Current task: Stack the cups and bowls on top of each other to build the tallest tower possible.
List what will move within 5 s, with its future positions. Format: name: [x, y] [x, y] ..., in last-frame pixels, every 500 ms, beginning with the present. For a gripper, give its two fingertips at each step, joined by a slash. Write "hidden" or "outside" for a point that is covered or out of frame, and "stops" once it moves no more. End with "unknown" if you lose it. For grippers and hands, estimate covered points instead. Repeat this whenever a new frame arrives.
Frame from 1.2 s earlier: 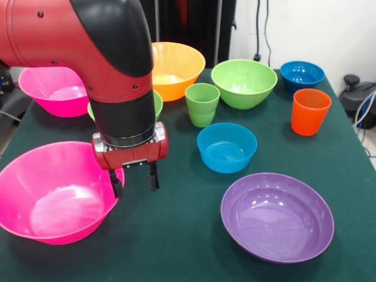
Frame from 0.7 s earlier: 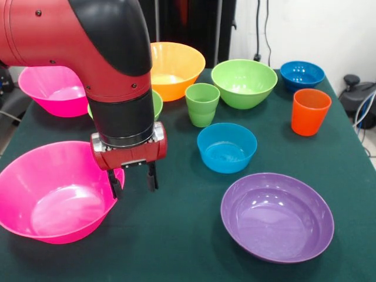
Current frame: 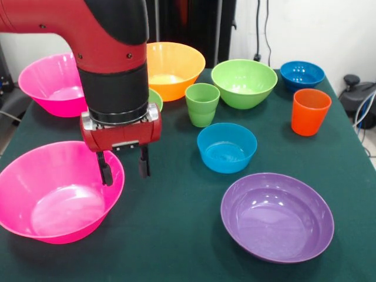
large pink bowl: [59, 192] [59, 192] [59, 192] [59, 192] [62, 192] [78, 191] [82, 197] [85, 204] [96, 204] [109, 192] [126, 172]
gripper: [142, 176]/[115, 181] [137, 176]/[110, 181] [140, 185]/[113, 190] [143, 186]/[117, 191] [145, 194]/[120, 200] [157, 198]/[138, 203] [152, 199]/[147, 201] [155, 190]/[155, 190] [161, 174]/[161, 174] [167, 156]/[167, 156] [177, 129]/[177, 129]

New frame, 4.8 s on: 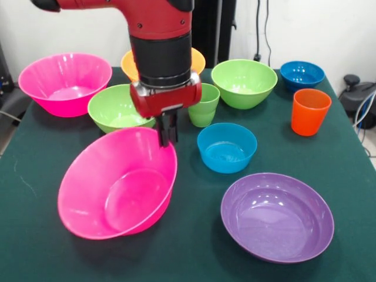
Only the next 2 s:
large pink bowl: [117, 183] [138, 154] [166, 132] [190, 95] [209, 44]
large pink bowl: [65, 85] [65, 85] [62, 82] [50, 80] [47, 79]
green bowl: [125, 112] [125, 112] [125, 105] [117, 98] [116, 96]
large orange bowl: [163, 71] [163, 71] [163, 68] [155, 63] [156, 60]
green cup: [202, 105] [202, 105] [202, 105] hidden [226, 66]
green bowl: [244, 83] [244, 83] [244, 83] [246, 82] [258, 76]
light blue bowl: [227, 147] [227, 147] [234, 144] [245, 140] [247, 139]
gripper: [171, 144]/[171, 144] [184, 111]/[184, 111] [199, 86]/[199, 86] [220, 54]/[220, 54] [225, 3]/[225, 3]

